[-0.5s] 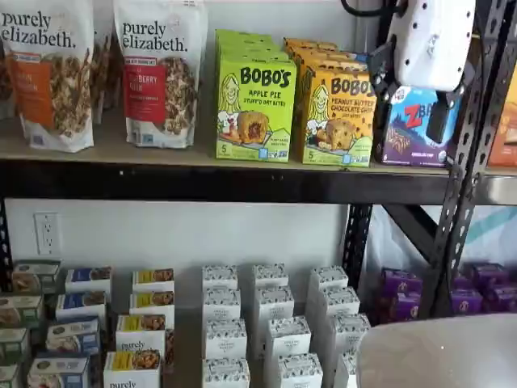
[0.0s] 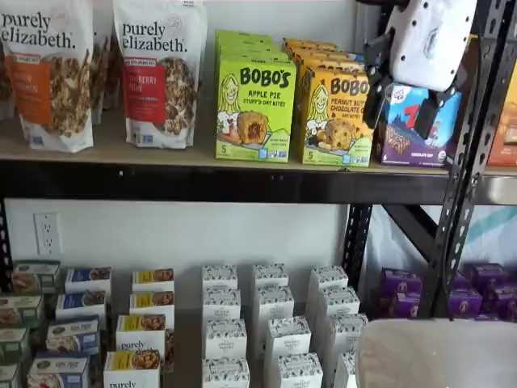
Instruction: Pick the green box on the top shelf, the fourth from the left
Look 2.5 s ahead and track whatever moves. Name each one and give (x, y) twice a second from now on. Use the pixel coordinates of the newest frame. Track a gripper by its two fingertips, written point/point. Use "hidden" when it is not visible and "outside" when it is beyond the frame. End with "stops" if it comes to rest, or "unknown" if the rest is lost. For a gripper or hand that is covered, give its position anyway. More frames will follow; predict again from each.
white gripper with black fingers: (370, 127)/(422, 137) (358, 119)/(409, 129) (330, 101)/(381, 110) (300, 88)/(351, 96) (270, 74)/(320, 82) (239, 61)/(289, 69)

